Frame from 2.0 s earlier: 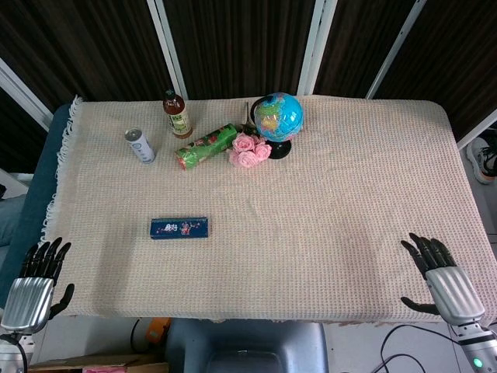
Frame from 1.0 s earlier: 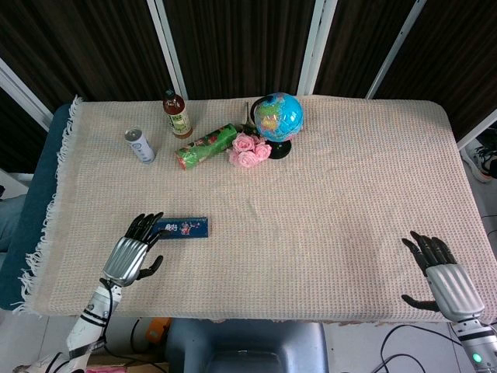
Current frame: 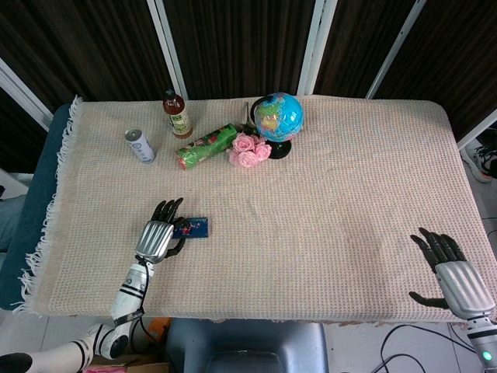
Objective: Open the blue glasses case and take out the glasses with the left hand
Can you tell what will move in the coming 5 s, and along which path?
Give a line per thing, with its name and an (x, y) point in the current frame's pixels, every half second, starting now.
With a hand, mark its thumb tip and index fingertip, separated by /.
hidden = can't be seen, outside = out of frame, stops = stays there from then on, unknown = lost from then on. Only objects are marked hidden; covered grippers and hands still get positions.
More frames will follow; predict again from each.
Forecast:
blue glasses case: (179, 228) (179, 228) (180, 226) (178, 222) (178, 220) (179, 219) (182, 211) (182, 211) (178, 214) (160, 226) (157, 238)
thin wire-framed glasses: hidden hidden hidden hidden hidden (178, 221) (178, 221) (178, 221) (175, 225) (165, 230) (166, 237)
left hand: (184, 237)/(189, 227) (186, 235)/(189, 227) (186, 233)/(189, 226) (183, 229)/(186, 224) (182, 222)/(184, 218) (184, 210)/(186, 205) (187, 198)/(192, 179) (157, 220)/(165, 210) (145, 230)/(151, 226) (147, 251)/(154, 248) (157, 263)/(164, 259)
right hand: (409, 293)/(411, 235) (410, 292)/(412, 235) (410, 293)/(412, 235) (410, 293)/(412, 235) (411, 294)/(413, 236) (415, 291)/(419, 233) (419, 291)/(423, 233) (414, 296)/(417, 238) stops

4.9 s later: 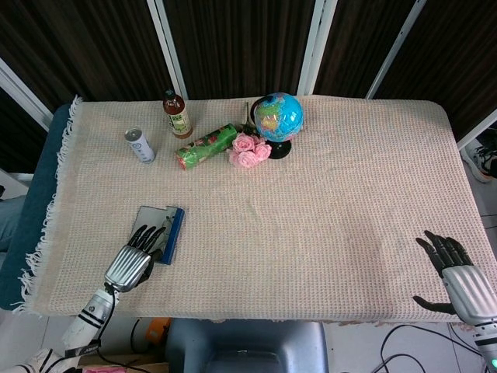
blue glasses case: (156, 235) (161, 250) (173, 266) (185, 268) (191, 262) (194, 258) stops
thin wire-framed glasses: (165, 235) (171, 249) (181, 257) (188, 253) (190, 247) (191, 243) stops
left hand: (154, 260)/(161, 256) (171, 275)/(177, 271) (191, 280)/(198, 272) (200, 267)/(208, 257) (198, 251)/(208, 237) (191, 246)/(197, 231) (185, 244)/(189, 229) (181, 245)/(186, 231) stops
right hand: (413, 298)/(416, 239) (415, 298)/(418, 239) (420, 298)/(424, 238) (424, 297)/(430, 238) stops

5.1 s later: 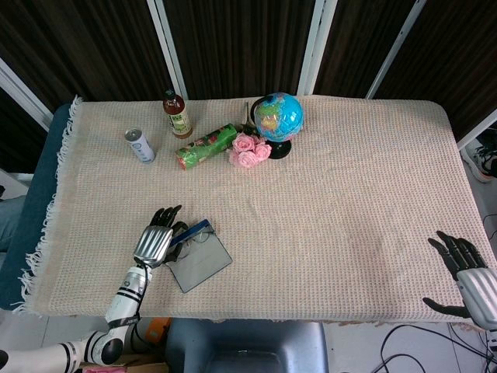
blue glasses case: (196, 256) (196, 256) (194, 256) (192, 256) (191, 258) (190, 257) (187, 253) (184, 248) (182, 246) (175, 238) (162, 215)
thin wire-framed glasses: (192, 242) (191, 242) (190, 242) (189, 242) (189, 243) (189, 242) (189, 239) (187, 233) (194, 260) (201, 271) (201, 271)
left hand: (181, 244)/(187, 230) (180, 243)/(185, 230) (179, 242)/(184, 230) (178, 242)/(183, 231) (178, 243)/(183, 232) (179, 242)/(183, 231) (179, 237)/(183, 227) (177, 230)/(181, 221) (176, 229)/(180, 219) (168, 220)/(172, 211) (151, 197)/(154, 189)

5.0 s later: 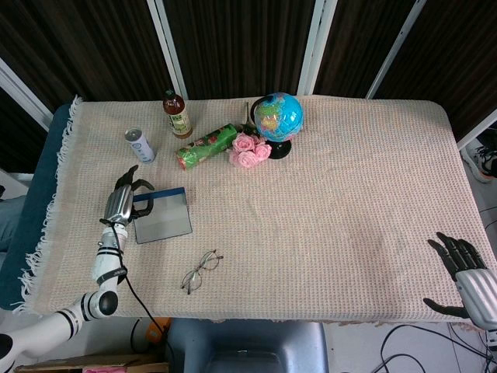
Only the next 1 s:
left hand: (151, 197)/(154, 189) (152, 197)/(144, 166) (119, 263)/(120, 224)

